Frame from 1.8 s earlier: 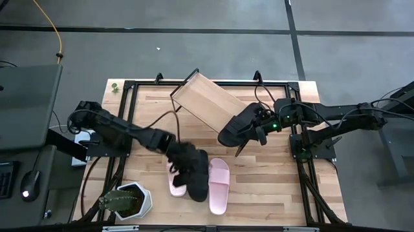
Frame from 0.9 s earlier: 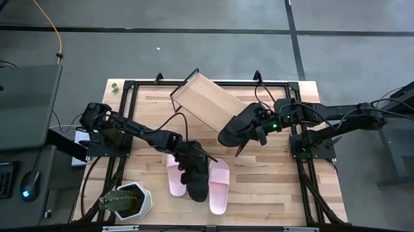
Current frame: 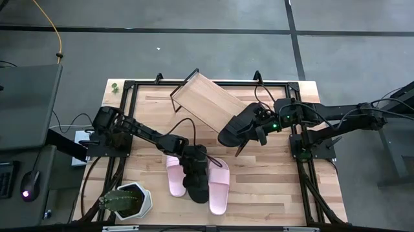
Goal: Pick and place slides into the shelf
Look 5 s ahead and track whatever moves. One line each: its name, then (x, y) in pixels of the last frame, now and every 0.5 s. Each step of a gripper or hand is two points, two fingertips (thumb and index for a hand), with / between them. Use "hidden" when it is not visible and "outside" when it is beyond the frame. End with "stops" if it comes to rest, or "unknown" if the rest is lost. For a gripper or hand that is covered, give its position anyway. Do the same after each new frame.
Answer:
black slide sandal: (198, 177) (197, 180) (197, 180) (193, 186) (198, 185) (202, 176) (205, 172) (203, 176) (201, 179) stops
robot's left gripper: (199, 182)/(199, 187) (198, 184)/(198, 189) (198, 185)/(198, 186) (194, 192)/(194, 192) (199, 192)/(199, 193) (202, 182)/(202, 182) (203, 183)/(203, 183) (201, 187)/(201, 187) stops
robot's right gripper: (237, 136)/(237, 133) (237, 136)/(237, 133) (237, 136)/(237, 133) (237, 136)/(237, 133) (236, 133)/(237, 130) (237, 132)/(237, 131) (232, 130)/(232, 128) (225, 145)/(226, 143) (220, 149)/(221, 147) (219, 150)/(219, 149) (211, 154)/(212, 153)

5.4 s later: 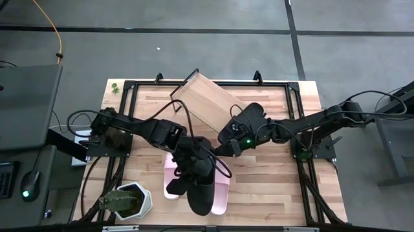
black slide sandal: (202, 180) (202, 185) (203, 184) (203, 184) (204, 179) (205, 163) (205, 142) (206, 122) (212, 109) (226, 100) (234, 95)
robot's left gripper: (201, 190)/(201, 190) (202, 194)/(202, 194) (203, 194)/(203, 194) (203, 192)/(202, 194) (206, 187)/(200, 197) (204, 169)/(199, 180) (206, 160)/(202, 172) (204, 159)/(200, 171) (202, 156)/(198, 167) (201, 152)/(198, 164) (202, 152)/(199, 164)
robot's right gripper: (211, 154)/(212, 153) (212, 156)/(213, 155) (212, 156)/(213, 155) (213, 156)/(213, 156) (213, 156)/(213, 156) (216, 138)/(216, 138) (218, 117)/(218, 117) (222, 101)/(222, 101) (227, 89)/(227, 89) (242, 82)/(242, 82) (255, 78)/(255, 78)

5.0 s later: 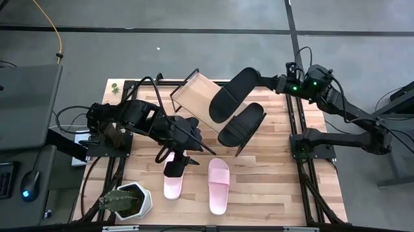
black slide sandal: (234, 95) (234, 99) (235, 102) (229, 105) (225, 108) (225, 109) (225, 111) stops
robot's right gripper: (255, 78)/(255, 78) (261, 87)/(261, 87) (259, 90)/(259, 90) (250, 91)/(250, 92) (244, 94)/(244, 94) (242, 93)/(242, 93) (242, 97)/(242, 97) (243, 98)/(244, 98) (244, 99)/(246, 100) (246, 100)/(249, 102) (248, 89)/(250, 90)

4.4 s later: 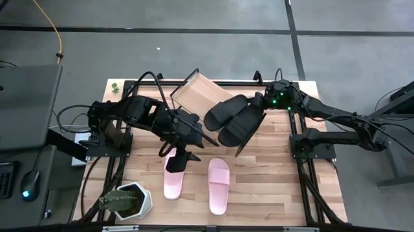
robot's left gripper: (203, 149)/(200, 161) (203, 149)/(200, 161) (201, 149)/(198, 160) (197, 159)/(194, 170) (182, 163)/(179, 176) (180, 163)/(178, 174) (185, 171)/(185, 182) (182, 169)/(182, 179) (177, 166)/(177, 175) (176, 163)/(176, 172) (177, 160)/(178, 169)
robot's right gripper: (246, 100)/(249, 101) (248, 93)/(251, 93) (245, 93)/(246, 93) (240, 110)/(241, 109) (240, 115)/(241, 113) (239, 108)/(240, 107) (235, 117)/(236, 115) (235, 119)/(236, 117) stops

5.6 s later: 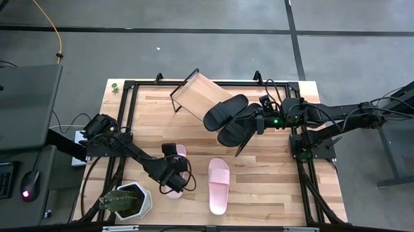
pink slide sandal: (176, 171) (176, 170) (177, 172) (184, 170) (189, 164) (189, 154) (189, 136) (188, 118) (189, 104) (190, 96) (189, 94)
robot's left gripper: (177, 154)/(178, 163) (178, 158)/(178, 159) (178, 161)/(178, 161) (188, 155)/(188, 156) (191, 147)/(191, 147) (190, 137)/(190, 138) (193, 115)/(193, 115) (197, 104)/(197, 104) (197, 90)/(197, 90) (198, 83)/(197, 83) (196, 83)/(196, 83)

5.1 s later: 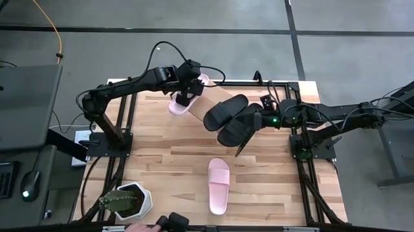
human hand: (160, 226)/(146, 226) (163, 220)/(149, 217) (161, 213)/(148, 210) (165, 210)/(151, 206) (166, 208)/(153, 204) (164, 204)/(151, 201) (163, 202)/(150, 202) (161, 202)/(147, 205) (158, 206)/(144, 210) (151, 216)/(138, 221) (142, 226)/(131, 231)
robot's left gripper: (197, 83)/(197, 83) (200, 83)/(200, 83) (198, 79)/(198, 79) (201, 81)/(201, 82) (202, 81)/(202, 81) (199, 77)/(199, 78) (200, 76)/(199, 80) (198, 72)/(196, 80) (196, 76)/(194, 84) (192, 75)/(190, 83) (188, 81)/(188, 91)
robot's right gripper: (235, 118)/(237, 117) (235, 116)/(237, 116) (236, 116)/(238, 116) (235, 116)/(237, 116) (235, 119)/(237, 119) (228, 124)/(230, 123) (228, 123)/(230, 121) (228, 123)/(230, 122) (228, 124)/(229, 122) stops

